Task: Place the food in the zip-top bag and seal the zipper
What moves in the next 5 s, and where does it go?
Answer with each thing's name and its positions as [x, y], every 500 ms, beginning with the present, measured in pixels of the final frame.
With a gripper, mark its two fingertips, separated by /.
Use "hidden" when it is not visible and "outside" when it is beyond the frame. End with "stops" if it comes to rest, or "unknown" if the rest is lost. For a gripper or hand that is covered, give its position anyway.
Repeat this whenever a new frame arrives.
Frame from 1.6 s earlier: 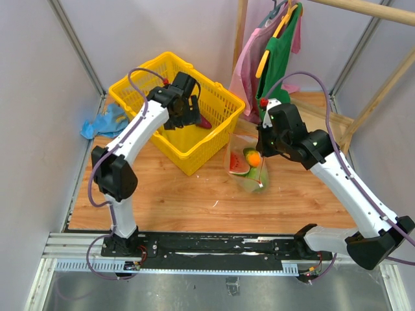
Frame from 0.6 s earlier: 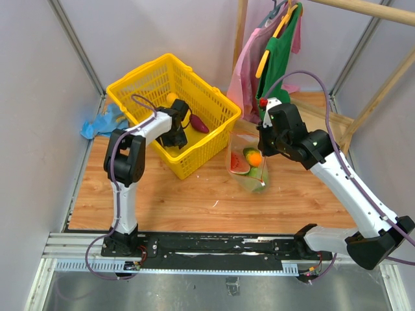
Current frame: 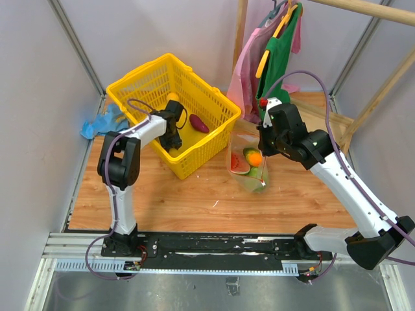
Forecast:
yellow banana: [173, 148] [187, 136] [200, 123] [215, 129] [234, 143] [245, 152] [246, 155] [245, 157] stops
robot's left gripper: [169, 151]/[175, 149] [172, 133]/[179, 131] [189, 117]/[197, 117] [207, 121]/[215, 125] [235, 136]/[240, 145] [244, 143]/[247, 152] [242, 146]/[244, 156] [237, 137]/[243, 155] [229, 127]/[241, 143] [225, 149]/[236, 156] [224, 165]/[226, 166]

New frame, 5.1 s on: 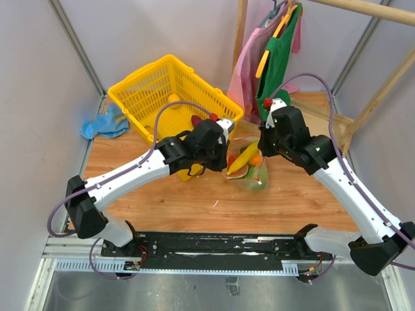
yellow banana: [244, 158] [245, 157] [247, 156] [244, 156] [241, 156] [238, 158] [236, 161] [236, 163] [240, 164] [244, 166] [247, 168]
watermelon slice: [237, 168] [240, 169] [242, 170] [242, 172] [241, 174] [241, 175] [240, 176] [239, 177] [238, 176] [239, 173] [239, 171]
robot's left gripper: [227, 165]/[227, 165] [250, 160]/[250, 160] [238, 164]/[238, 164] [240, 162]/[240, 162] [239, 165]/[239, 165] [236, 168]/[236, 168] [235, 167]/[235, 167] [234, 167]/[234, 167] [233, 167]/[233, 167] [231, 166]/[231, 166] [225, 160]/[225, 160]
robot's right gripper: [259, 145]/[259, 145] [261, 146]/[261, 146] [265, 146]/[266, 146] [261, 142]/[268, 141] [248, 148]/[254, 148] [237, 157]/[246, 156] [234, 161]/[245, 161] [232, 164]/[242, 164] [236, 161]/[244, 160] [240, 165]/[247, 161] [242, 170]/[249, 163]

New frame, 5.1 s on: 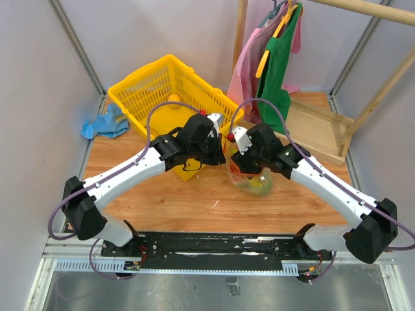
clear zip-top bag: [248, 165] [248, 165] [248, 165] [247, 164] [246, 164] [249, 163] [255, 161] stops
yellow banana: [247, 168] [246, 167] [244, 167] [244, 166] [244, 165] [249, 165] [255, 161] [256, 163] stops
watermelon slice: [239, 170] [239, 172] [240, 174] [240, 173] [238, 171] [243, 170] [250, 169] [252, 170] stops
orange-green mango: hidden hidden [250, 162] [250, 161] [249, 159] [252, 157] [258, 154] stops
green cabbage: [259, 183] [259, 184] [258, 184] [257, 184] [254, 182] [259, 180] [269, 176] stops
robot's left gripper: [225, 160]/[225, 160] [226, 160]/[226, 160] [226, 160]/[226, 160] [226, 160]/[226, 160] [230, 152]/[230, 152] [218, 142]/[230, 144] [186, 119]/[204, 115] [185, 125]/[198, 118] [191, 123]/[201, 116] [194, 127]/[200, 122] [191, 126]/[198, 123]
robot's right gripper: [242, 172]/[250, 162] [242, 159]/[256, 146] [259, 146]/[277, 138] [264, 146]/[264, 146] [263, 147]/[264, 147] [265, 145]/[266, 145] [272, 140]/[273, 140] stops

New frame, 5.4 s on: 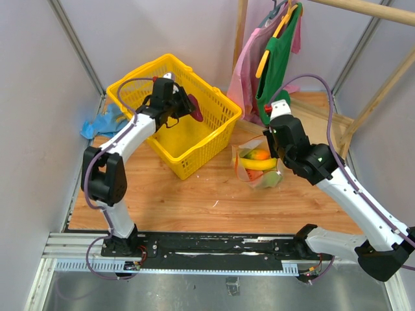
purple sweet potato: [195, 108] [197, 105] [222, 121] [241, 154] [246, 171] stops
robot's left gripper: [188, 110]/[195, 108] [191, 106]/[198, 107] [213, 116]/[218, 122] [240, 144]/[240, 145] [238, 147]/[242, 152] [207, 116]/[229, 127] [167, 105]/[192, 105] [152, 117]/[174, 113] [144, 126]/[163, 119] [144, 129]/[160, 122] [151, 138]/[164, 132]
robot's right gripper: [274, 141]/[275, 141] [272, 142]/[272, 142] [268, 143]/[268, 143] stops

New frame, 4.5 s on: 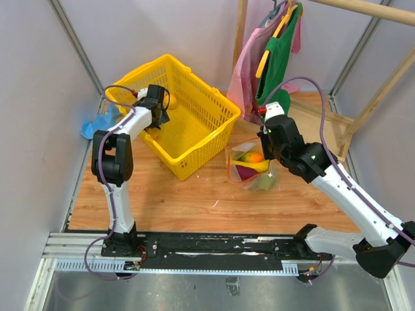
large yellow oval fruit: [153, 132] [158, 134] [160, 131] [170, 113] [188, 118] [217, 136] [240, 152] [247, 155] stops
robot's left gripper: [145, 130]/[160, 122] [151, 138]/[164, 132] [155, 136]/[167, 131] [166, 116]/[180, 114] [185, 117]/[199, 123] [218, 131]/[227, 146] [241, 148]/[246, 164] [245, 146]/[252, 167] [235, 139]/[248, 158] [222, 153]/[234, 162] [223, 165]/[231, 169]

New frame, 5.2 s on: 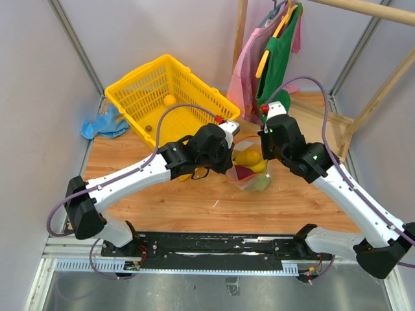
clear zip-top bag: [250, 163] [251, 165] [253, 168] [248, 171] [242, 172] [246, 168] [251, 163] [257, 167] [254, 165] stops
yellow banana: [251, 167] [253, 167] [255, 170] [250, 172] [246, 174] [251, 170] [254, 163] [258, 167] [252, 165] stops
purple sweet potato: [243, 172] [245, 171] [248, 173] [241, 173] [237, 171] [240, 168] [245, 165] [253, 174] [248, 170] stops
watermelon slice: hidden hidden [246, 183] [239, 183] [234, 181] [238, 179] [244, 174] hidden hidden hidden hidden
orange-green mango: hidden hidden [250, 161] hidden [247, 170] [251, 164] [257, 155] [260, 159] [257, 157] stops
green cabbage: [259, 180] [258, 183] [259, 187] [254, 191] [245, 195] [251, 187] [260, 179] [271, 181] [268, 180] stops
robot's left gripper: [232, 165]/[232, 165] [238, 156]/[238, 156] [235, 163]/[235, 163] [230, 161]/[230, 161] [232, 154]/[232, 154] [229, 154]/[229, 154] [224, 149]/[233, 154] [182, 107]/[203, 110] [159, 98]/[177, 93] [157, 103]/[173, 98] [162, 102]/[177, 98]
robot's right gripper: [263, 145]/[264, 144] [278, 146]/[279, 145] [272, 152]/[273, 152] [249, 161]/[250, 160] [253, 159]/[253, 158] [270, 149]/[271, 149] [270, 146]/[270, 146] [268, 145]/[268, 145] [265, 143]/[265, 143] [263, 143]/[264, 143] [260, 143]/[261, 143]

